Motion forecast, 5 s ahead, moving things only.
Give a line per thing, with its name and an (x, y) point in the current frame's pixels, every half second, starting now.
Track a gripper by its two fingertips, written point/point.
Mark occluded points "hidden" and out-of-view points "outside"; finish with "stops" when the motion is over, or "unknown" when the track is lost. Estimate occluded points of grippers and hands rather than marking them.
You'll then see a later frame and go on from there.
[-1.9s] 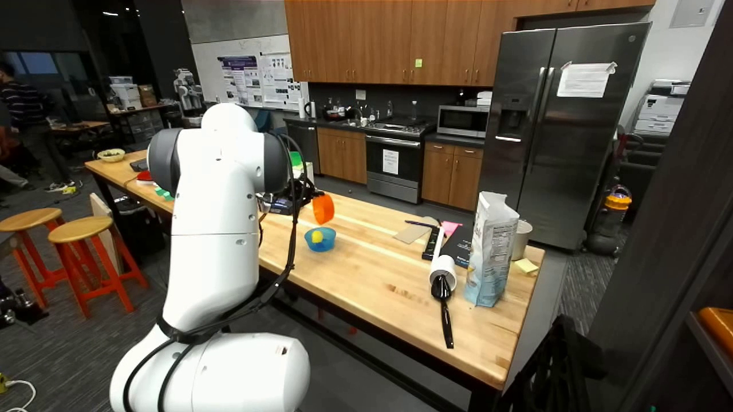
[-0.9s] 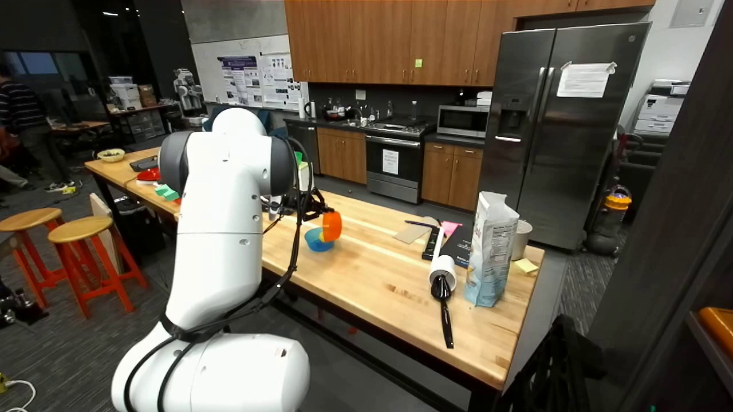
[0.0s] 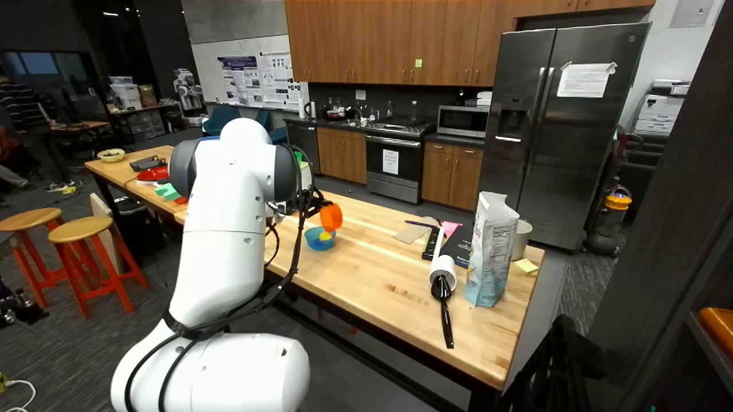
orange bowl: (331, 217) (332, 223) (332, 227) (333, 230) (329, 229) hidden hidden hidden hidden hidden (292, 209)
blue bowl: (320, 238) (325, 232) (324, 233) (322, 233) hidden hidden hidden hidden hidden hidden (278, 231)
small yellow toy: (325, 237) (329, 229) (330, 232) (330, 234) (328, 231) hidden hidden hidden hidden hidden (290, 214)
gripper: (332, 203)/(332, 202) (335, 210)/(335, 209) (338, 215)/(338, 215) (344, 219)/(345, 219) (339, 222)/(340, 222) (332, 224)/(333, 224) (330, 225)/(331, 225) (322, 228)/(323, 228) (319, 216)/(320, 216) (321, 209)/(322, 209) (305, 209)/(306, 209)

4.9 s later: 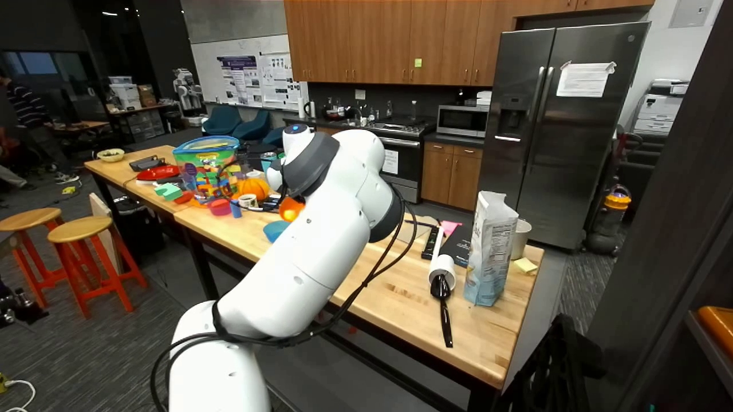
orange bowl: (293, 209) (283, 208) (273, 206) hidden hidden (276, 203) (277, 201) (284, 190) (280, 185) (275, 182) (273, 181)
small yellow toy: (290, 214) hidden hidden hidden hidden hidden (279, 207) (284, 196) (284, 207) (283, 219) (283, 230)
gripper: (309, 209)/(310, 209) (289, 212)/(290, 212) (286, 201)/(286, 201) (287, 186)/(288, 185) (280, 176)/(280, 176) (280, 179)/(280, 179) (285, 187)/(285, 187) (288, 174)/(288, 173) (290, 171)/(291, 170) (281, 166)/(281, 165) (272, 161)/(272, 160)

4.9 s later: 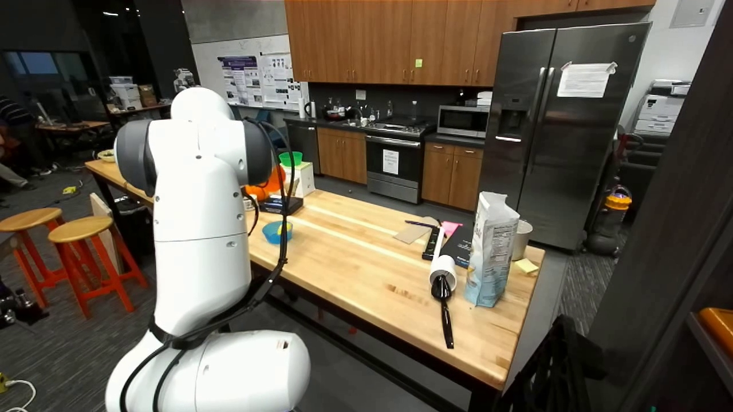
orange bowl: (271, 179) (281, 196) (290, 214) (296, 230) (297, 240) (301, 243) (312, 239) stops
gripper: (271, 161)/(271, 160) (288, 171)/(289, 171) (308, 194)/(308, 194) (309, 225)/(310, 225) (309, 237)/(310, 237) (314, 240)/(315, 241) (319, 231)/(324, 232) (311, 225)/(327, 230) (295, 211)/(318, 215) (270, 206)/(293, 206) (272, 220)/(294, 223)

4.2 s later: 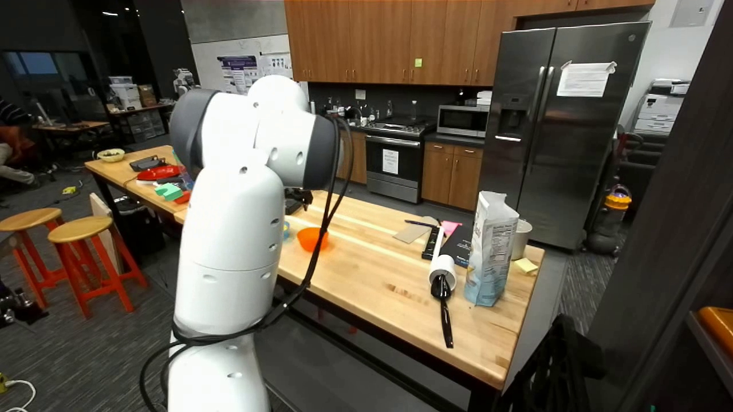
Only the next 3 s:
gripper: (283, 207)/(306, 209) (268, 210)/(291, 210) (273, 227)/(293, 233) (263, 240)/(280, 250) (248, 229)/(268, 236) stops

